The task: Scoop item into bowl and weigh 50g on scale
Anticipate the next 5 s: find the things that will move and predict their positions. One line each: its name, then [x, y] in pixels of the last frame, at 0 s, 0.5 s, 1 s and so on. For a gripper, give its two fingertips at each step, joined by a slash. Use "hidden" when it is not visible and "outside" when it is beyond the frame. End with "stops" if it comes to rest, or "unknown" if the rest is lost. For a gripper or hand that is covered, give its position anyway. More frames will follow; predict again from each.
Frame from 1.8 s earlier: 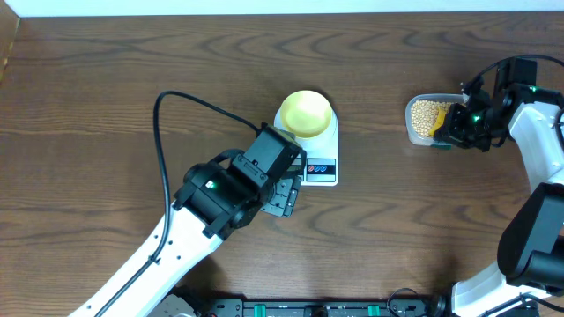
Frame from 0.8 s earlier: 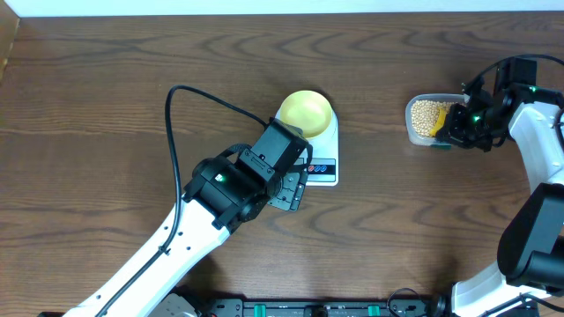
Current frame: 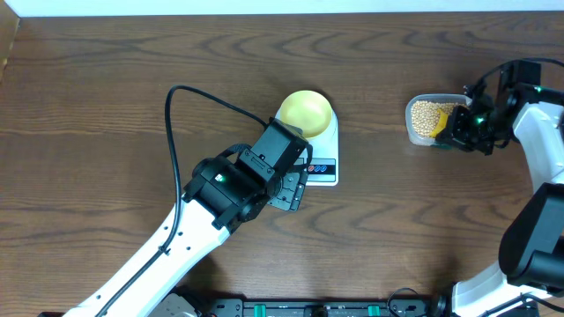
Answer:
yellow measuring scoop: [440, 123] [439, 125] [443, 121] [450, 114] [458, 107] [457, 97] [418, 86] [353, 81] [321, 92] [314, 98] [315, 101]
robot's right gripper: [438, 139]/[438, 139] [438, 137]/[438, 137] [453, 135]/[453, 135] [463, 129]/[463, 129] [470, 126]/[470, 126] [469, 118]/[469, 118] [433, 107]/[433, 107] [371, 101]/[371, 101] [343, 112]/[343, 112] [335, 116]/[335, 116] [331, 119]/[331, 119]

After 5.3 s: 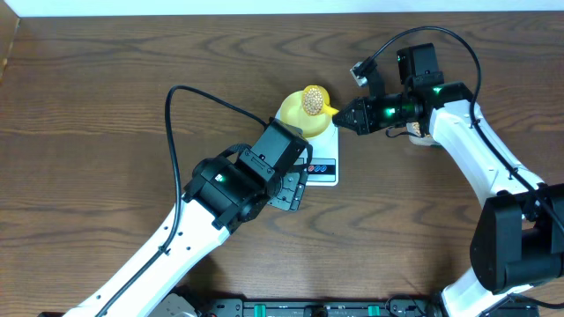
yellow measuring scoop: [318, 101] [319, 101] [317, 101] [317, 105] [319, 107] [317, 105] [314, 108] [313, 110] [311, 108] [326, 85] hidden
robot's right gripper: [334, 119]/[334, 119] [326, 125]/[326, 125] [332, 117]/[332, 117] [330, 120]/[330, 120] [333, 123]/[333, 123] [329, 122]/[329, 122] [329, 127]/[329, 127] [330, 125]/[330, 125] [327, 124]/[327, 124] [333, 107]/[333, 107] [413, 88]/[413, 88]

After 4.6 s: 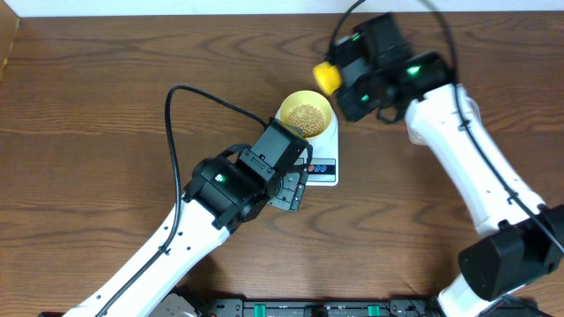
yellow measuring scoop: [330, 80] hidden hidden hidden hidden hidden hidden hidden hidden [440, 126] [443, 126]
robot's right gripper: [344, 97]/[344, 97] [427, 93]/[427, 93] [452, 104]/[452, 104] [453, 121]/[453, 121] [456, 123]/[456, 123] [454, 133]/[454, 133] [454, 134]/[454, 134] [440, 138]/[440, 138] [437, 142]/[437, 142] [434, 144]/[434, 144] [443, 145]/[443, 145]

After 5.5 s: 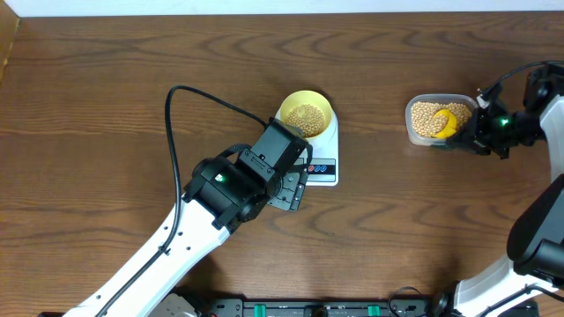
yellow measuring scoop: [445, 125] [451, 119] [453, 110] [412, 101] [371, 91] [330, 82] [317, 99] [317, 102] stops
robot's right gripper: [449, 143]/[449, 143] [458, 137]/[458, 137] [460, 131]/[460, 131] [449, 117]/[449, 117] [397, 107]/[397, 107] [349, 109]/[349, 109] [333, 124]/[333, 124] [338, 127]/[338, 127] [335, 125]/[335, 125] stops

